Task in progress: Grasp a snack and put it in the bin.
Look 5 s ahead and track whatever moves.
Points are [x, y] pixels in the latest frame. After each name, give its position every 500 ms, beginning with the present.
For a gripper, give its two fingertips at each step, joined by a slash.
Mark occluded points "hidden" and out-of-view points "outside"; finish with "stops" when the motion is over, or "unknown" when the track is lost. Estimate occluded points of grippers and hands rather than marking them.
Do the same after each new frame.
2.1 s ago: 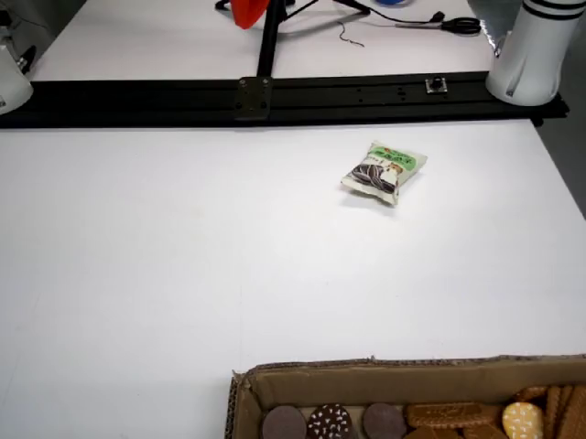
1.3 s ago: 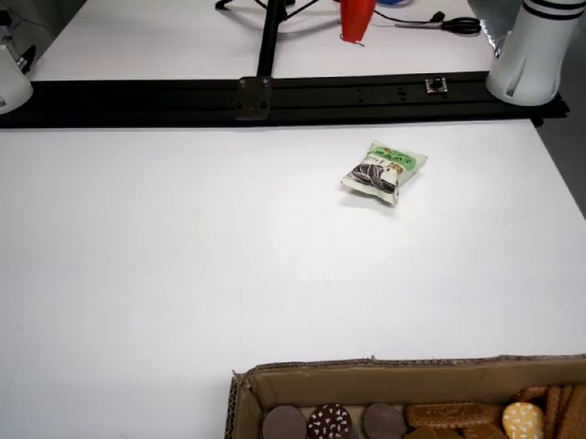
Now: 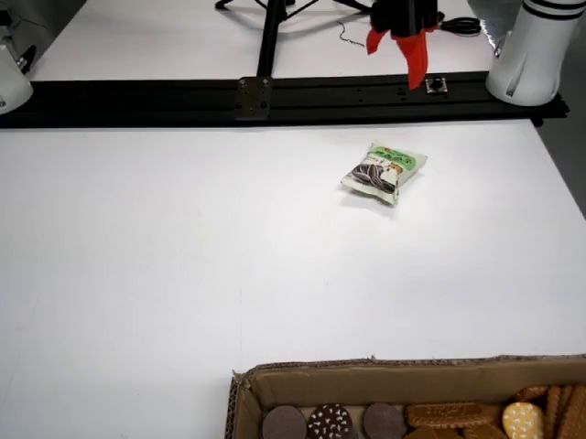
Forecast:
green and white sunflower seed packet: [385, 172] [385, 172] [385, 172] [385, 172] [384, 173] [384, 174] [389, 179] [382, 178] [388, 157] [404, 127] [399, 141]
red two-finger gripper: [414, 88]/[370, 53] [409, 122]/[363, 87] [406, 150]/[361, 115] [405, 170]/[362, 137] [398, 186]/[359, 155] [398, 194]/[362, 164] [395, 198]/[373, 176] [383, 195]/[370, 177] [388, 172]/[373, 156] [404, 142]/[385, 127] [391, 158]/[374, 138]

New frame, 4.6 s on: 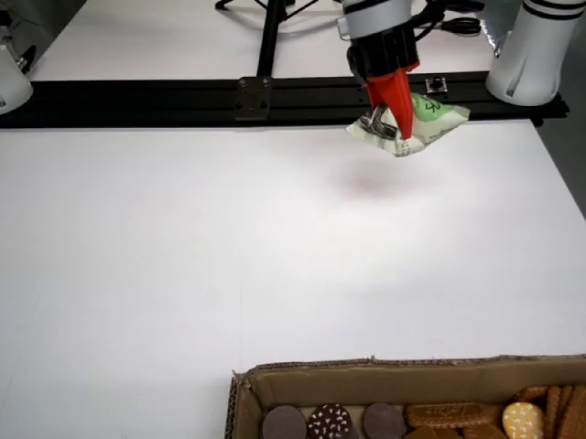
green and white sunflower seed packet: [407, 123] [398, 144] [381, 217] [374, 297] [362, 403] [354, 417] stops
red two-finger gripper: [407, 138]/[386, 123] [388, 161]/[373, 140] [363, 236]/[360, 206] [350, 301]/[370, 267] [363, 349]/[394, 316] [358, 366]/[383, 341] [290, 303]/[305, 293] [216, 224]/[223, 224] [174, 150]/[182, 151] [181, 99]/[187, 99] [193, 66]/[199, 66]

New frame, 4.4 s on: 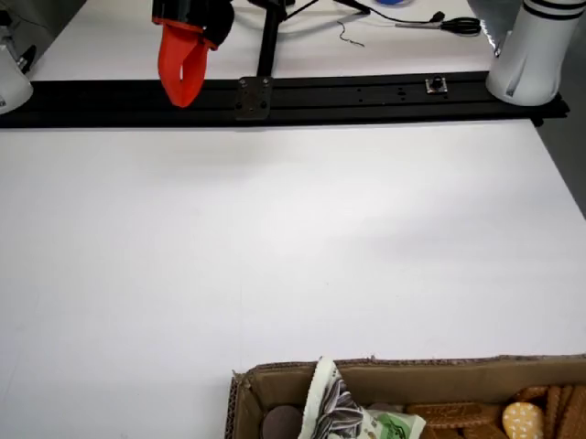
red two-finger gripper: [179, 106]/[185, 106] [191, 73]/[197, 73] [202, 39]/[208, 39] [212, 21]/[218, 21] [219, 28]/[225, 28] [226, 39]/[232, 40] [222, 35]/[229, 36] [219, 30]/[224, 30] [223, 35]/[228, 36] [223, 36]/[229, 37] [220, 32]/[226, 32]

